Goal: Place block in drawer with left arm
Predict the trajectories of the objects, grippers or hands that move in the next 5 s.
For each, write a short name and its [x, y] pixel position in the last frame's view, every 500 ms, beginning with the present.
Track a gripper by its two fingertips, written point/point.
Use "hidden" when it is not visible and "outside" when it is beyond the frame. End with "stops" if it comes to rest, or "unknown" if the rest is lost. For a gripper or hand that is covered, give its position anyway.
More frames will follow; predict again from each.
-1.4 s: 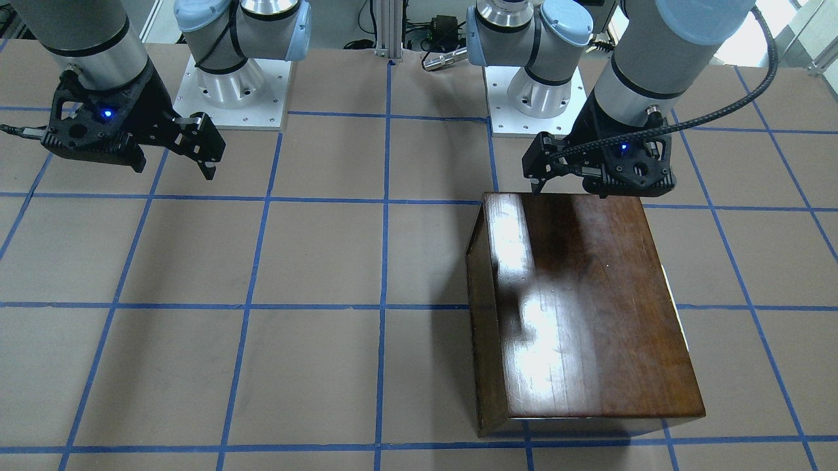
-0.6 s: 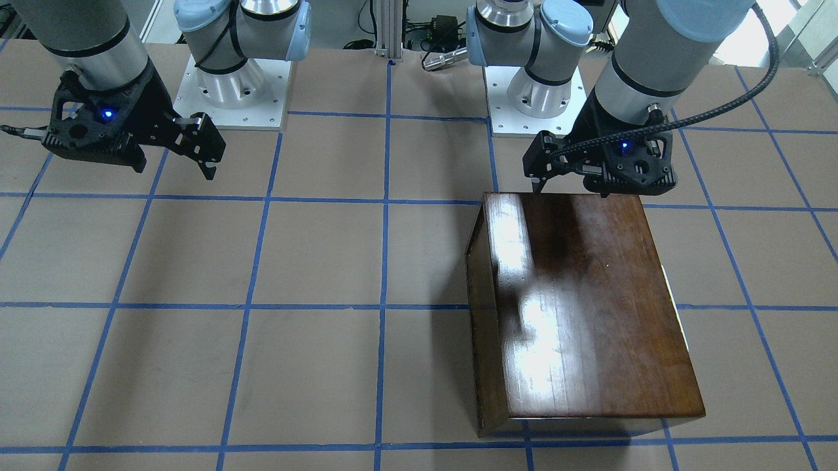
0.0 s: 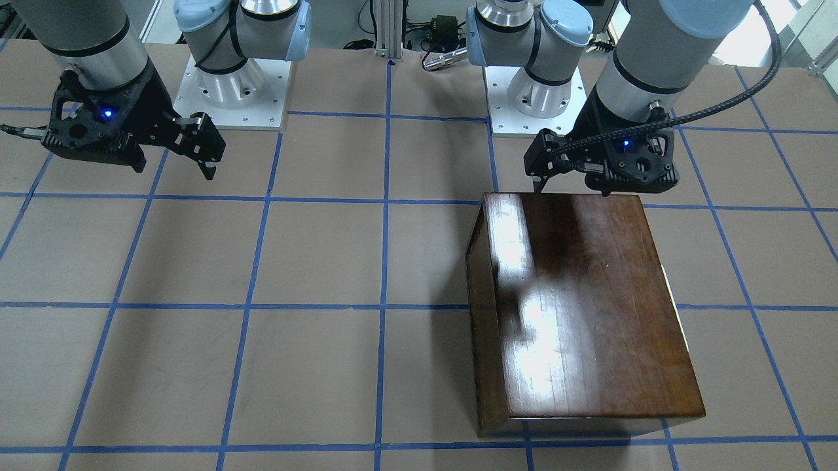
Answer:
robot's left gripper: [599, 192]/[538, 190] [598, 191]/[537, 189] [600, 194]/[539, 192] [631, 203]/[571, 203] [694, 224]/[634, 225] [776, 246]/[715, 245] [804, 267]/[750, 264] [767, 304]/[720, 294] [744, 316]/[701, 302] [724, 323]/[684, 308] [709, 325]/[671, 310]

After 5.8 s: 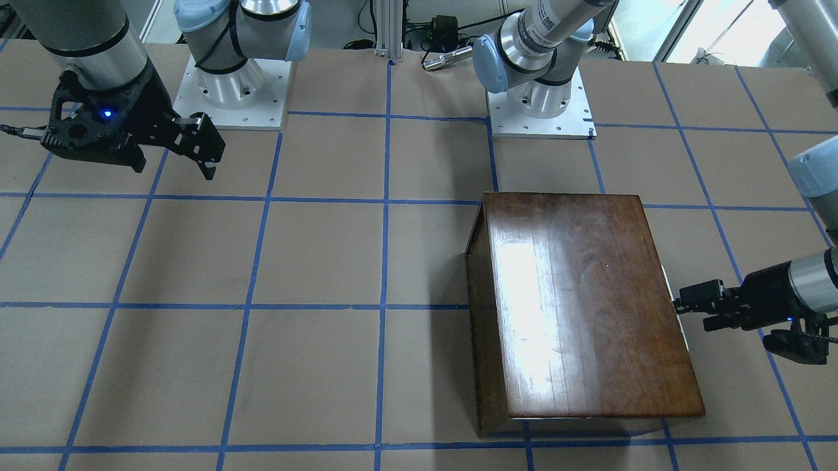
wooden drawer: [589, 311] [593, 311] [598, 311] [602, 311] [605, 311] [607, 311] [610, 311] [614, 311] [618, 311] [623, 311] [629, 311]
robot's left gripper: [701, 325]/[665, 311] [698, 328]/[662, 315] [709, 335]/[671, 321] [715, 334]/[676, 321] [721, 334]/[680, 320] [721, 333]/[680, 318] [723, 333]/[682, 317] [729, 336]/[688, 319] [736, 342]/[694, 324] [745, 344]/[701, 325] [752, 343]/[708, 324]

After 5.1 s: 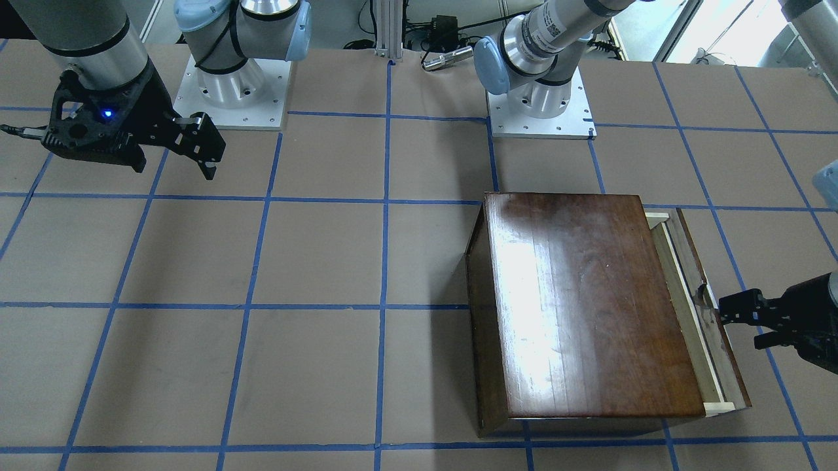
wooden drawer: [631, 311] [639, 311] [646, 311] [650, 311] [653, 311] [658, 311] stops
robot's left gripper: [752, 343]/[709, 324] [757, 342]/[714, 322] [768, 344]/[724, 324] [776, 345]/[730, 325] [780, 346]/[734, 326] [790, 350]/[742, 329] [795, 351]/[747, 329] [803, 351]/[754, 328] [808, 350]/[759, 327] outside/[796, 323] outside

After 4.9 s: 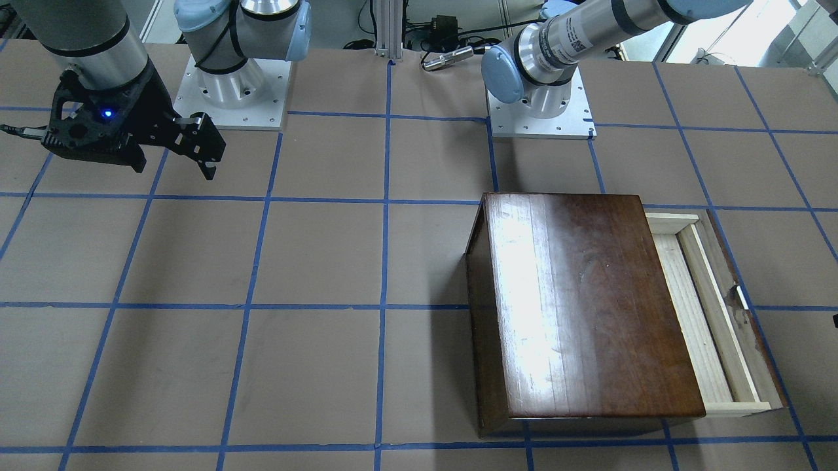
robot's left gripper: outside/[837, 325] outside outside outside outside outside outside outside outside outside [814, 284]/[780, 281]

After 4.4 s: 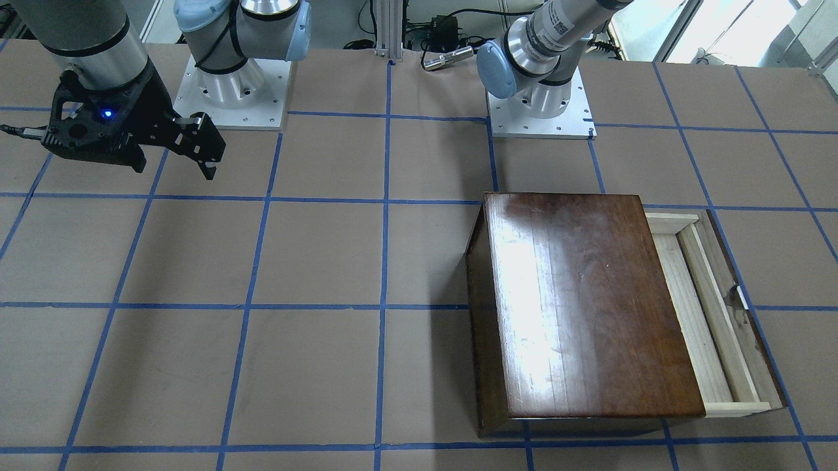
yellow block: hidden hidden [758, 293] [728, 306] [712, 312] [706, 318] [703, 321] stops
robot's left gripper: outside [823, 284]/[788, 281] [771, 291]/[738, 288] [739, 305]/[707, 303] [724, 310]/[693, 307] [716, 315]/[686, 312] [711, 322]/[680, 319] [732, 321]/[681, 317] [751, 315]/[697, 312] [755, 291]/[697, 292] [701, 280]/[638, 284]

